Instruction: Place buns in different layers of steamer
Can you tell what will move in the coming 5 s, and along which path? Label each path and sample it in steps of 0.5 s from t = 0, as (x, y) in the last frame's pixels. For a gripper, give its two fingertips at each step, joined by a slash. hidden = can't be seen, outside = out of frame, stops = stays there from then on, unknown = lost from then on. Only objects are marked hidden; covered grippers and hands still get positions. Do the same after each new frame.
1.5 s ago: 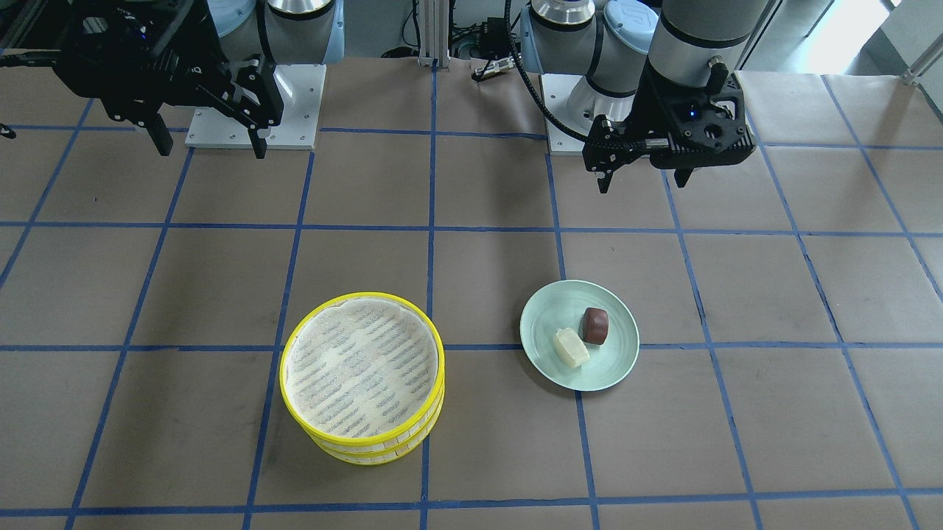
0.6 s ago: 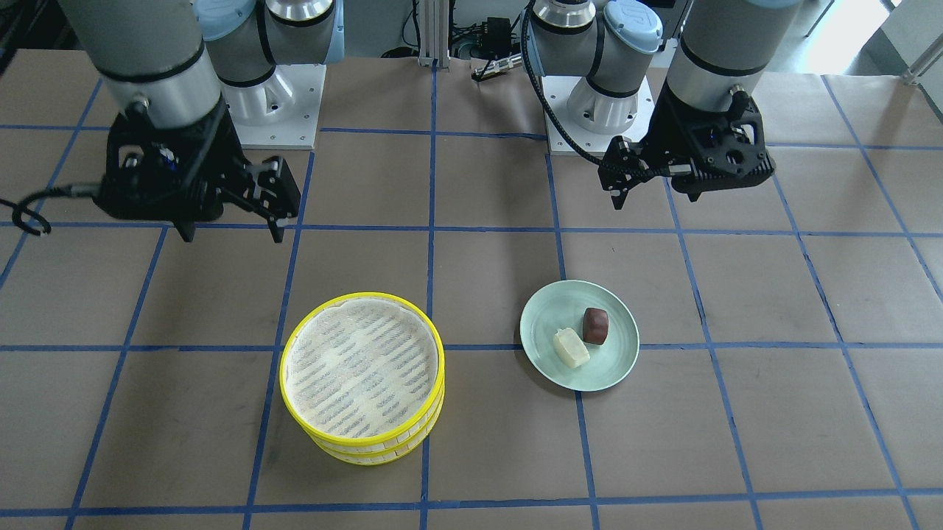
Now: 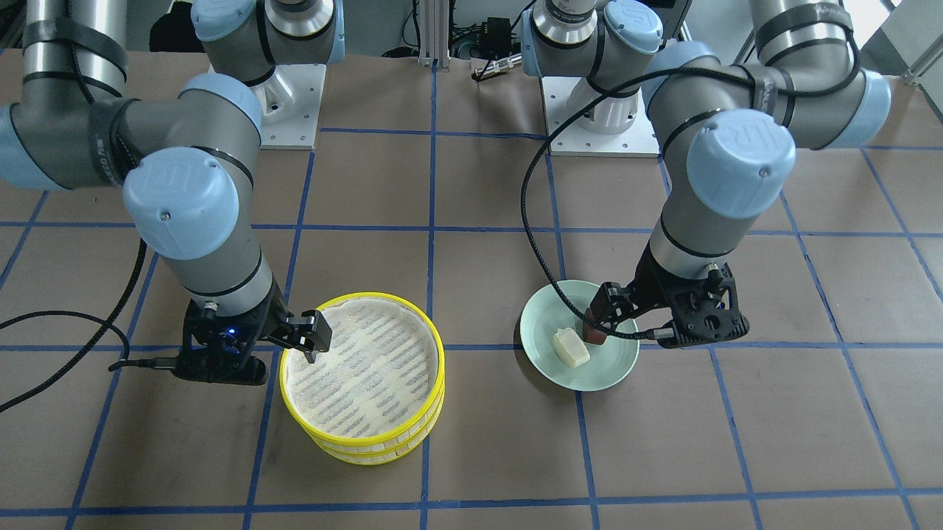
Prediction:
yellow-rimmed steamer layer: (361, 372) (361, 372) (361, 372) (345, 363) (325, 351) (289, 327) (222, 275) (179, 241) stops
white bun: (570, 347) (570, 347) (570, 347) (571, 348) (572, 350) (574, 353) (577, 359) (555, 366) (487, 374) (418, 382) (381, 387)
robot's left gripper: (674, 316)/(611, 325) (646, 359)/(590, 367) (623, 362)/(576, 372) (602, 358)/(565, 367) (591, 353)/(556, 361) (582, 355)/(562, 360) (579, 363)/(573, 364) (537, 372)/(531, 373) (450, 391)/(446, 391) (398, 387)/(393, 386) (398, 383)/(374, 383)
robot's right gripper: (306, 351)/(240, 346) (318, 362)/(257, 357) (312, 364)/(267, 359) (292, 362)/(285, 362) (274, 357)/(269, 357) (185, 297)/(178, 296) (87, 232)/(80, 232) (76, 228)/(68, 228) (81, 231)/(74, 230) stops

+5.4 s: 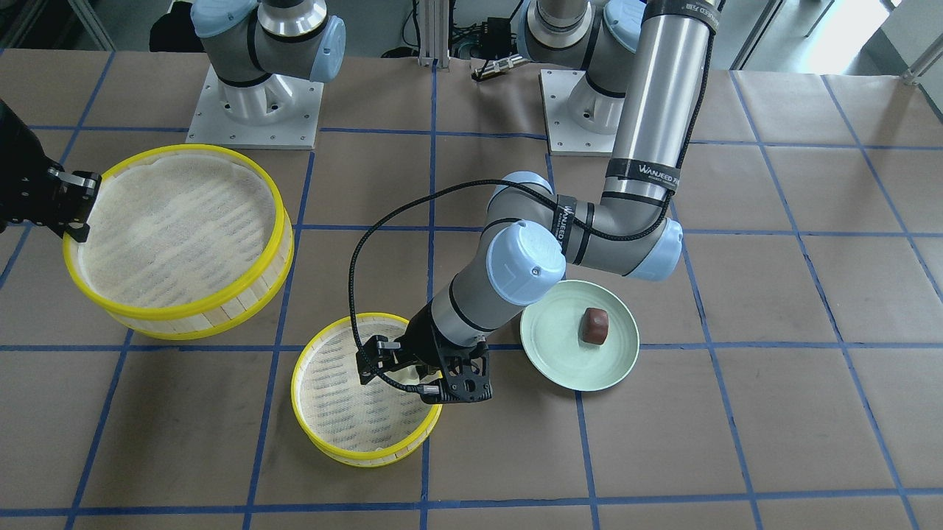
yellow-rimmed steamer layer: (180, 241) (188, 244) (197, 247) (262, 294) (338, 349) (355, 357) (370, 364) (367, 366) stops
brown bun: (595, 325) (595, 325) (595, 325) (595, 325) (595, 325) (595, 325) (595, 326) (593, 337) (590, 348) (589, 353) (588, 355)
robot's left gripper: (410, 377)/(358, 378) (407, 373)/(351, 373) (482, 368)/(423, 369) (585, 362)/(527, 359) (627, 346)/(573, 333) (618, 332)/(569, 318) (613, 335)/(569, 323) (598, 338)/(586, 335) (596, 348)/(587, 346) (585, 354)/(578, 353) (588, 356)/(581, 355)
robot's right gripper: (84, 232)/(77, 232) (84, 231)/(77, 231) (98, 233)/(91, 233) (171, 267)/(164, 267) (252, 341)/(246, 341) (287, 355)/(281, 355) (291, 358)/(285, 358) (289, 365)/(284, 365) stops

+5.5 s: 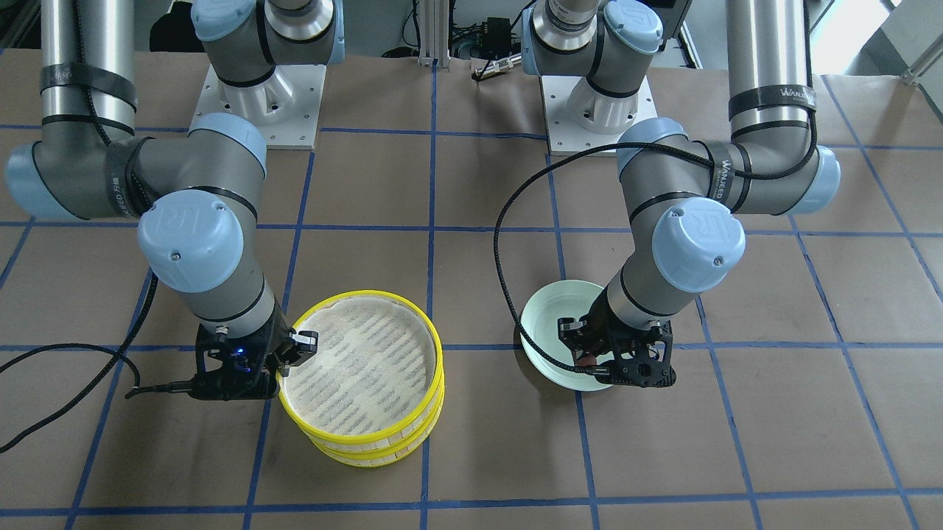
robot's left gripper: (587, 357)/(580, 357) (587, 360)/(581, 359) (591, 359)/(584, 359) (592, 359)/(585, 359) (593, 360)/(586, 359) (599, 349)/(592, 349) (598, 339)/(591, 339) stops

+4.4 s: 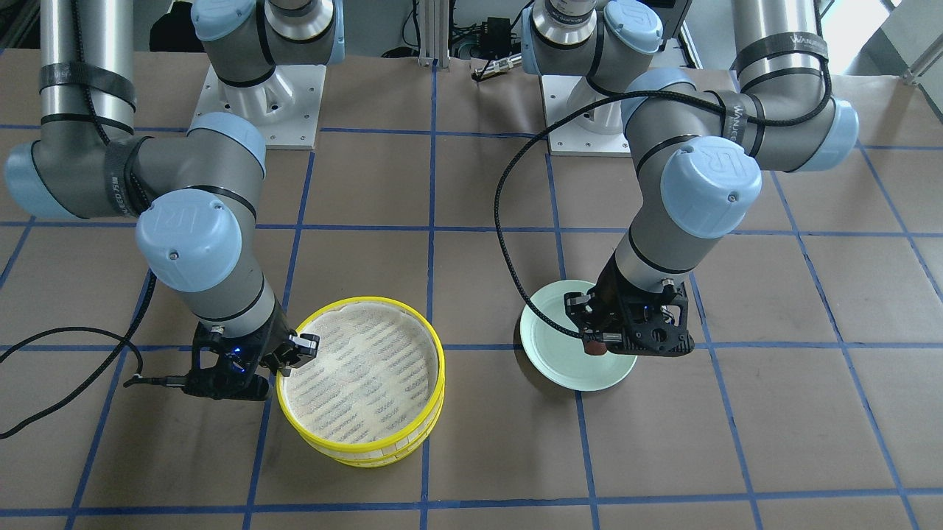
brown bun: (595, 343) (595, 343) (595, 343) (595, 343) (589, 344) (577, 346) (469, 333) (397, 341) (375, 361) (375, 376) (374, 390)
robot's left gripper: (597, 339)/(590, 339) (597, 339)/(590, 339) (597, 339)/(590, 339) (597, 339)/(590, 339) (597, 340)/(590, 339) (576, 342)/(568, 341) (459, 330)/(450, 328) (397, 334)/(389, 332) (383, 362)/(362, 355) (403, 362)/(343, 345) (405, 360)/(341, 342)
robot's right gripper: (284, 367)/(279, 367) (285, 365)/(280, 365) (285, 365)/(280, 364) (287, 364)/(279, 364) (301, 357)/(251, 352) (274, 287)/(199, 282) (260, 217)/(180, 213) stops

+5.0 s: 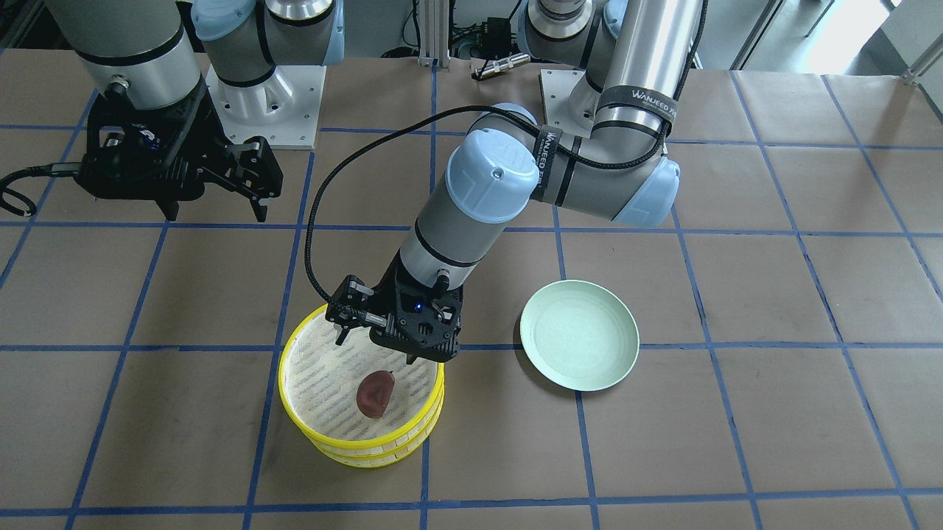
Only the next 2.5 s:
robot's left gripper: (406, 360)/(341, 342) (486, 345)/(419, 332) (615, 283)/(545, 284) (654, 221)/(585, 227) (658, 202)/(589, 209) (655, 200)/(587, 207)

